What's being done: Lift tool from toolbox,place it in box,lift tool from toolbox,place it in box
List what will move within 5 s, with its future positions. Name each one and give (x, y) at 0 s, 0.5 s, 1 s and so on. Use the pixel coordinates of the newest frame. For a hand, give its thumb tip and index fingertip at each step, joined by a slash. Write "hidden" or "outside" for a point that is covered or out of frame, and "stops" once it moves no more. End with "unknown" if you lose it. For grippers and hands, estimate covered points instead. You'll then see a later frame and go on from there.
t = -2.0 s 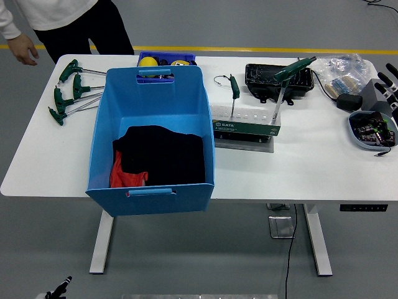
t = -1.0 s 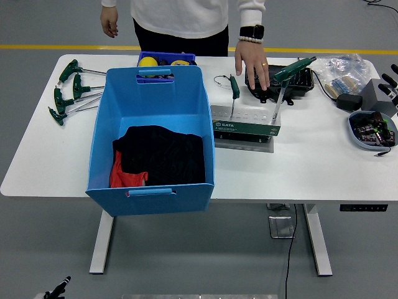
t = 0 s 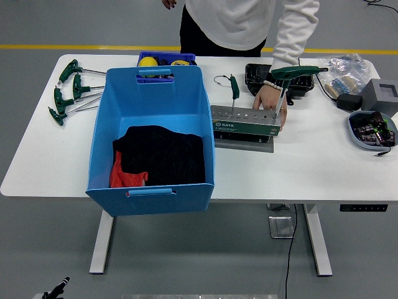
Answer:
large green T-handle hex key: (290, 89) (291, 90) (291, 90) (291, 90) (291, 90) (291, 90) (291, 90) (291, 91) (293, 96) stops
small green T-handle hex key: (234, 97) (234, 97) (234, 97) (234, 97) (234, 97) (234, 97) (234, 98) (234, 101) (236, 107) stops
green and grey metal tool rack: (244, 128) (244, 128) (244, 128) (244, 128) (244, 128) (244, 128) (244, 129) (245, 131) (247, 136) stops
right robot hand: outside (382, 60)/(397, 25) (330, 78)/(349, 26) (290, 74)/(289, 27) (287, 85)/(289, 52) (283, 92)/(292, 64) (279, 93)/(290, 68) (275, 93)/(292, 70) (274, 91)/(296, 73) (273, 90)/(297, 73) (273, 85)/(298, 70)
left robot hand: (65, 298)/(68, 278) (64, 298)/(68, 277) (63, 298)/(66, 277) (61, 294)/(65, 273) (59, 293)/(63, 272) (60, 294)/(65, 273) (62, 292)/(67, 271) stops
human hand on the left: (175, 3)/(172, 9) (178, 6)/(174, 11) (180, 7)/(176, 13) (182, 8)/(177, 14) (182, 9)/(178, 15) (182, 10)/(178, 16) (186, 14)/(183, 21) (204, 43)/(206, 53) (221, 104)/(231, 106) (225, 100)/(232, 103) (198, 51)/(205, 56)
human hand on the right: (255, 111)/(267, 123) (254, 112)/(266, 124) (254, 113)/(266, 125) (254, 113)/(266, 125) (254, 113)/(266, 125) (254, 113)/(266, 125) (255, 113)/(266, 125) (257, 115)/(267, 125) (261, 120)/(269, 128) stops

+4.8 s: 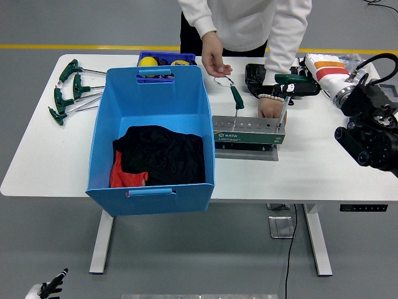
right robot hand: (272, 88)/(297, 71) (273, 80)/(300, 69) (276, 70)/(307, 63) (271, 67)/(300, 56) (257, 75)/(263, 47) (266, 97)/(277, 68) (271, 96)/(287, 70) (277, 94)/(296, 71) (276, 91)/(297, 71) (272, 92)/(294, 72) (269, 92)/(292, 72)
left robot hand: (63, 290)/(68, 269) (62, 290)/(67, 269) (62, 293)/(66, 273) (59, 298)/(63, 277) (58, 298)/(63, 279) (60, 298)/(64, 277) (60, 297)/(64, 276) (60, 296)/(65, 275) stops
human hand on the left: (221, 71)/(228, 75) (165, 22)/(170, 27) (165, 16)/(169, 21) (165, 17)/(168, 23) (165, 18)/(169, 23) stops

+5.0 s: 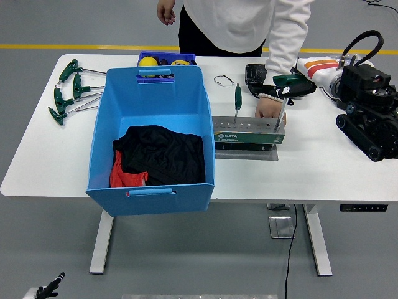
large green T-handle hex key: (292, 97) (292, 97) (292, 97) (293, 95) (295, 89) (300, 75) (298, 53) (279, 30) (223, 28) (193, 88) (186, 130)
small green T-handle hex key: (237, 108) (237, 108) (237, 108) (238, 108) (238, 108) (242, 108) (244, 108) stops
right robot hand: (269, 92)/(292, 72) (268, 93)/(292, 73) (268, 93)/(292, 73) (272, 93)/(295, 72) (276, 88)/(299, 65) (282, 70)/(306, 46) (280, 44)/(305, 20) (263, 18)/(289, 0) (213, 14)/(235, 5) (170, 83)/(188, 48) (168, 131)/(174, 96)
left robot hand: (59, 294)/(64, 273) (58, 296)/(63, 275) (58, 297)/(63, 276) (58, 297)/(63, 276) (58, 298)/(63, 277) (56, 298)/(61, 279) stops
human hand on the right: (257, 120)/(267, 129) (257, 120)/(267, 129) (257, 120)/(267, 129) (257, 120)/(267, 129) (256, 120)/(266, 129) (259, 119)/(270, 128) (247, 118)/(258, 126) (228, 117)/(239, 125) (230, 120)/(239, 127) stops

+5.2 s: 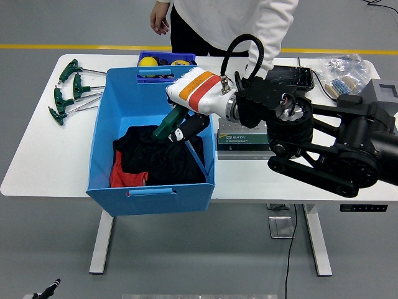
large green T-handle hex key: (183, 136) (178, 164) (185, 174) stops
right robot hand: (169, 140)/(170, 103) (167, 144)/(164, 116) (170, 135)/(170, 108) (180, 123)/(186, 97) (197, 124)/(200, 99) (217, 127)/(219, 104) (223, 133)/(226, 111) (238, 136)/(237, 117) (240, 139)/(238, 120) (239, 139)/(238, 119) (244, 139)/(245, 119)
left robot hand: (55, 298)/(60, 280) (53, 298)/(57, 282) (52, 298)/(56, 282) (53, 298)/(57, 281) (54, 296)/(59, 277) (55, 290)/(61, 270) (56, 289)/(62, 269) (56, 289)/(63, 269) (56, 290)/(62, 270) (57, 288)/(64, 268) (58, 287)/(64, 267)
human hand on the left: (159, 30)/(162, 35) (138, 60)/(123, 56) stops

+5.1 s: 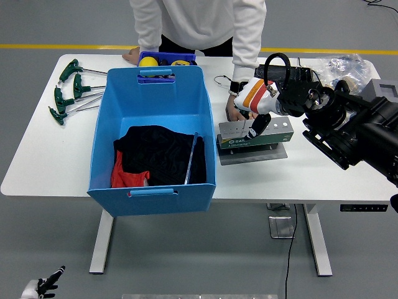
small green T-handle hex key: (248, 112) (251, 113) (256, 113) (261, 115) (262, 114) (262, 111) (260, 111) (253, 98) (241, 78) (189, 85) (154, 116)
green and grey metal tool rack: (255, 140) (258, 140) (263, 141) (268, 143) (269, 144) (269, 144) (269, 144) (269, 144) (264, 139) stops
right robot hand: (245, 139)/(247, 118) (248, 140)/(250, 120) (250, 140)/(256, 120) (251, 139)/(261, 118) (251, 135)/(261, 113) (250, 128)/(260, 107) (239, 130)/(254, 108) (228, 114)/(247, 93) (216, 89)/(236, 70) (163, 97)/(184, 75) (150, 120)/(156, 96)
left robot hand: (58, 287)/(65, 267) (58, 286)/(65, 267) (59, 287)/(65, 267) (59, 289)/(65, 269) (57, 293)/(63, 272) (54, 295)/(59, 275) (53, 297)/(58, 277) stops
human hand on the left: (138, 62)/(123, 57) (138, 62)/(123, 57) (138, 62)/(123, 57) (138, 62)/(123, 57) (138, 62)/(123, 57) (138, 62)/(123, 57) (138, 62)/(123, 57) (138, 62)/(123, 57) (138, 62)/(123, 57) (139, 57)/(123, 57) (126, 31)/(115, 33)
human hand on the right: (229, 121)/(236, 127) (232, 121)/(239, 128) (235, 123)/(243, 128) (241, 123)/(249, 129) (243, 123)/(252, 129) (245, 121)/(254, 127) (244, 121)/(254, 126) (246, 124)/(254, 128) (241, 116)/(249, 122) (228, 82)/(236, 90) (204, 50)/(212, 57)

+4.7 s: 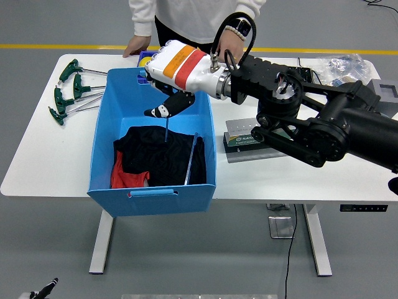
small green T-handle hex key: (169, 101) (145, 126) (135, 143) (135, 147) stops
right robot hand: (144, 113)/(164, 90) (154, 126)/(150, 100) (165, 130)/(148, 98) (177, 111)/(166, 71) (216, 64)/(199, 32) (288, 17)/(254, 2) (397, 30)/(355, 16) (397, 77)/(384, 63) outside outside outside
left robot hand: (52, 298)/(57, 279) (53, 298)/(58, 278) (54, 298)/(59, 278) (55, 298)/(61, 279) (59, 298)/(64, 280) (62, 298)/(68, 282) (61, 298)/(67, 288) (59, 298)/(65, 288) (59, 298)/(65, 285) (60, 296)/(66, 279) (60, 293)/(67, 273)
human hand on the left: (139, 54)/(124, 57) (117, 16)/(109, 18) outside outside outside outside outside outside outside outside outside
human hand on the right: (220, 61)/(229, 70) (193, 43)/(200, 49) (127, 30)/(133, 34) outside outside outside outside outside outside outside outside

